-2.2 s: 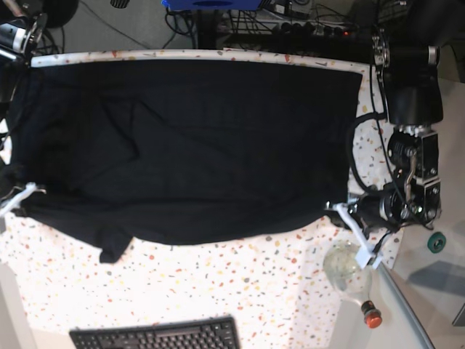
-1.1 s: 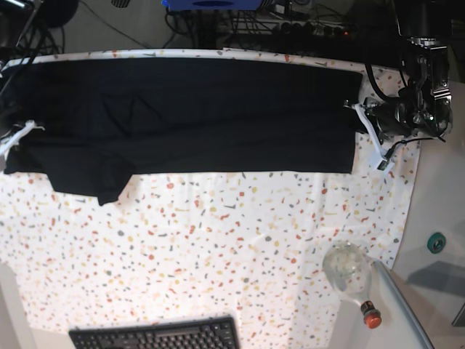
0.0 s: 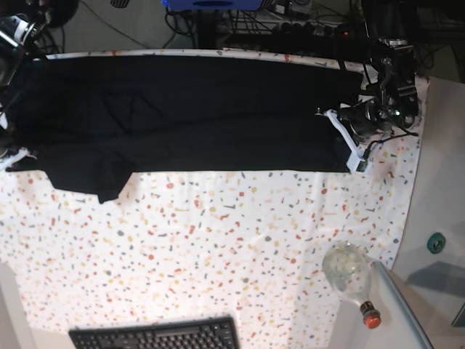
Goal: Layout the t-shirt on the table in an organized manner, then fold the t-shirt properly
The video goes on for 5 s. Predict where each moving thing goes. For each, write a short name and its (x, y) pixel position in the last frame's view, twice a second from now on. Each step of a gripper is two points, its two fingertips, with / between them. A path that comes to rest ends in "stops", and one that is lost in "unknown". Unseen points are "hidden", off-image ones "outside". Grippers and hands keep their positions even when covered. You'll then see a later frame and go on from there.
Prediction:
robot's left gripper: (330, 134)/(330, 134) (335, 143)/(335, 143) (384, 133)/(384, 133) (391, 122)/(391, 122) (398, 121)/(397, 121) (398, 121)/(398, 121) (399, 123)/(399, 123) (399, 123)/(398, 123) (394, 120)/(394, 120) (416, 112)/(416, 112) (401, 111)/(379, 110)
robot's right gripper: (17, 167)/(17, 167) (5, 188)/(5, 188) (66, 198)/(45, 195) (68, 194)/(54, 192) (46, 190)/(46, 190) (34, 153)/(34, 153) (65, 102)/(65, 102) (81, 85)/(81, 85) (27, 160)/(24, 159) (21, 170)/(21, 170) (8, 178)/(8, 178)

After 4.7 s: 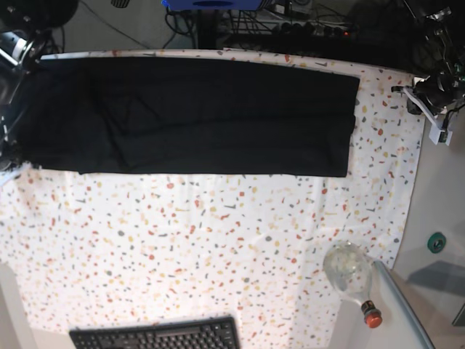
black t-shirt: (176, 118) (177, 117) (178, 117) (230, 128) (199, 126) (186, 125) stops
robot's left gripper: (410, 108)/(410, 108) (380, 125)/(351, 122) (336, 135)/(323, 134) (383, 151)/(381, 150) (275, 147)/(273, 146) (229, 144)/(227, 143) (230, 153)/(228, 152) (224, 153)/(222, 152) (235, 156)/(209, 147) (181, 141)/(151, 121) (218, 149)/(218, 149)
robot's right gripper: (15, 179)/(14, 179) (20, 170)/(20, 170) (22, 165)/(22, 165) (28, 159)/(28, 159) stops

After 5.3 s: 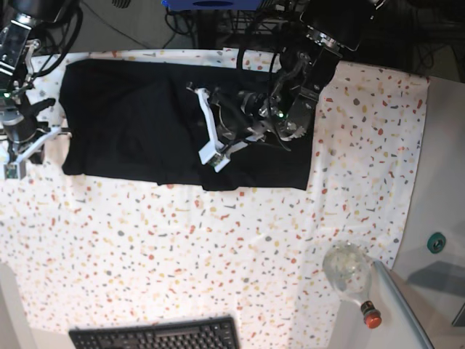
black t-shirt: (186, 125) (186, 125) (186, 125) (186, 125) (186, 125) (186, 125) (186, 125) (163, 135) (145, 144) (150, 146) (156, 147)
robot's left gripper: (196, 117)/(196, 117) (263, 113)/(263, 113) (445, 86)/(444, 86) (437, 84)/(437, 84) (405, 107)/(404, 107) (365, 118)/(365, 118) (334, 130)/(334, 130) (299, 133)/(298, 133) (214, 131)/(214, 131) (210, 138)/(210, 138) (223, 140)/(223, 140)
robot's right gripper: (36, 165)/(36, 165) (96, 202)/(96, 202) (242, 183)/(242, 183) (180, 184)/(180, 184) (55, 170)/(38, 168) (58, 131)/(35, 123) (101, 138)/(78, 132) (89, 139)/(88, 139) (92, 179)/(90, 179) (161, 171)/(159, 171) (162, 162)/(150, 165)

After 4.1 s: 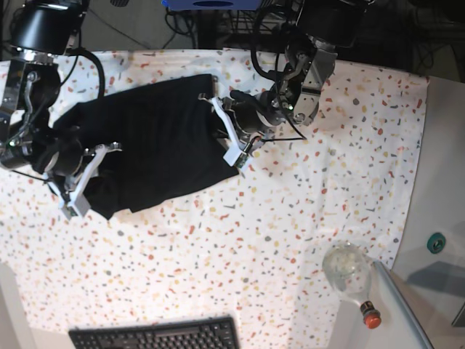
black t-shirt: (145, 145) (151, 146) (157, 147) (163, 148) (163, 148) (163, 148) (163, 147) (163, 144) stops
robot's left gripper: (210, 132)/(210, 132) (211, 138)/(211, 138) (224, 141)/(223, 141) (244, 153)/(244, 153) (369, 122)/(368, 122) (396, 110)/(396, 110) (388, 106)/(388, 106) (388, 108)/(388, 108) (386, 109)/(386, 109) (352, 107)/(352, 107) (266, 139)/(232, 120)
robot's right gripper: (112, 175)/(110, 175) (163, 168)/(161, 168) (181, 158)/(162, 163) (217, 146)/(196, 153) (174, 202)/(154, 207) (118, 160)/(118, 160) (180, 122)/(180, 122) (168, 150)/(168, 150) (219, 199)/(191, 208) (124, 137)/(124, 137) (70, 120)/(70, 120)

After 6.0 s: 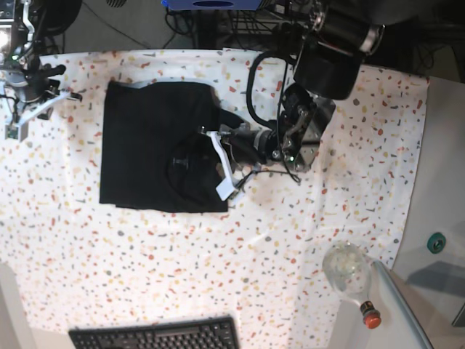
black t-shirt: (166, 147) (164, 139) (158, 129) (159, 129) (161, 131) stops
robot's left gripper: (206, 149)/(204, 149) (214, 167)/(214, 164) (151, 166)/(152, 164) (167, 158)/(167, 155) (165, 174)/(168, 156) (167, 256)/(167, 203) (334, 145)/(334, 145) (285, 170)/(248, 143) (233, 169)/(205, 143) (213, 161)/(202, 152) (208, 157)/(206, 157)
robot's right gripper: (43, 120)/(43, 120) (32, 124)/(32, 124) (35, 124)/(35, 124) (35, 123)/(35, 123) (35, 122)/(35, 122) (36, 122)/(36, 122) (101, 180)/(93, 180) (114, 182)/(90, 182) (113, 177)/(89, 178) (113, 176)/(89, 177) (113, 172)/(90, 172)

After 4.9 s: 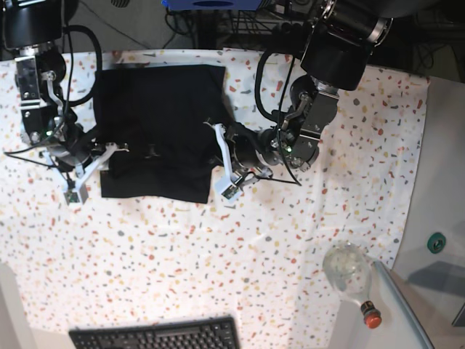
black t-shirt: (161, 133) (162, 136) (162, 137) (158, 141) (153, 150) (147, 157) (146, 156) (145, 156) (144, 156) (144, 148) (148, 139)
robot's left gripper: (208, 157)/(207, 156) (204, 165)/(203, 165) (205, 165)/(204, 164) (201, 169)/(199, 168) (180, 190)/(178, 189) (167, 193)/(165, 192) (172, 224)/(140, 199) (222, 209)/(184, 185) (212, 137)/(212, 137) (188, 102)/(188, 102) (257, 74)/(257, 73)
robot's right gripper: (109, 173)/(93, 173) (113, 183)/(86, 178) (117, 173)/(106, 171) (110, 179)/(108, 179) (90, 184)/(89, 184) (85, 182)/(84, 182) (72, 181)/(54, 171) (56, 186)/(35, 177) (108, 150)/(108, 150) (115, 134)/(115, 134) (75, 99)/(75, 99)

